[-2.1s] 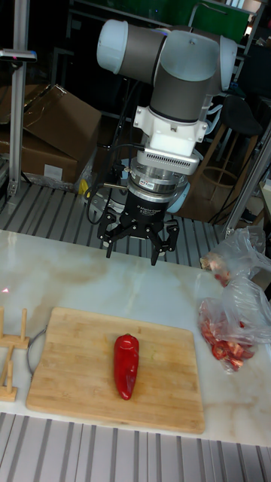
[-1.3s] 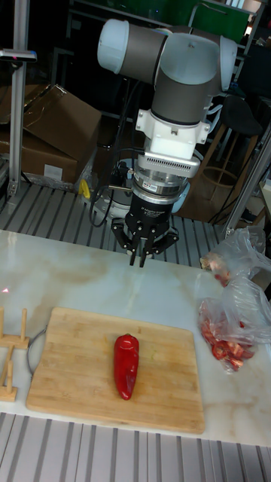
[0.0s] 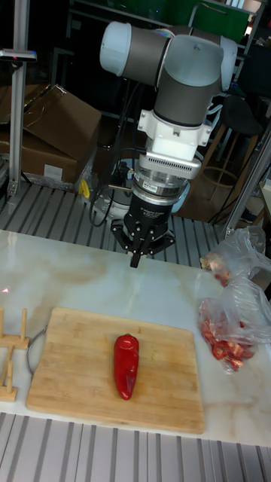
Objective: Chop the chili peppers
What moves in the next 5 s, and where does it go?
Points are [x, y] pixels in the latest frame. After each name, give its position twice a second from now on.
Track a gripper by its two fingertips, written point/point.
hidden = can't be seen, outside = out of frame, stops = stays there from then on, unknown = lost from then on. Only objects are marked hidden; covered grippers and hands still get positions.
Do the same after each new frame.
black two-finger gripper: [132, 266]/[135, 267] [132, 267]/[135, 268] [131, 267]/[135, 268] [131, 266]/[134, 267] [130, 266]/[133, 266] [131, 266]/[135, 267] [133, 266]/[136, 267] [135, 266]/[139, 267] [125, 268]/[128, 269] [114, 270]/[117, 271] [105, 271]/[108, 272]

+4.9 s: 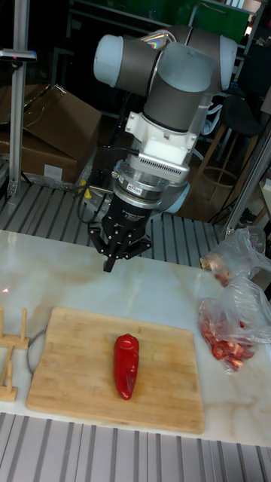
black two-finger gripper: [105, 271]/[109, 272] [102, 269]/[105, 270] [106, 270]/[109, 270] [115, 271]/[119, 272] [120, 272]/[123, 272] [110, 272]/[113, 272] [80, 270]/[84, 270] [61, 269]/[65, 270] [51, 269]/[54, 270] [42, 269]/[46, 270] outside

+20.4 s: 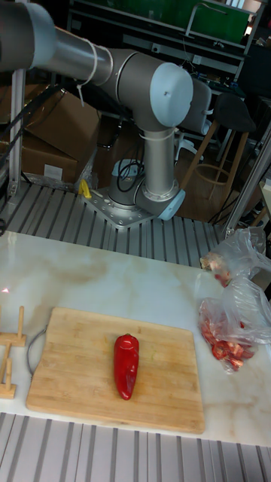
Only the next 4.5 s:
steel cleaver: hidden hidden hidden [36, 280] [35, 275] [35, 272] [37, 271] [48, 273] [66, 279] [76, 282]
black two-finger gripper: outside outside outside [18, 263]/[22, 262] [12, 259]/[15, 258] [9, 258]/[11, 256] [11, 261]/[13, 259] [28, 268]/[30, 265] [55, 277]/[57, 275] [72, 283]/[73, 281]

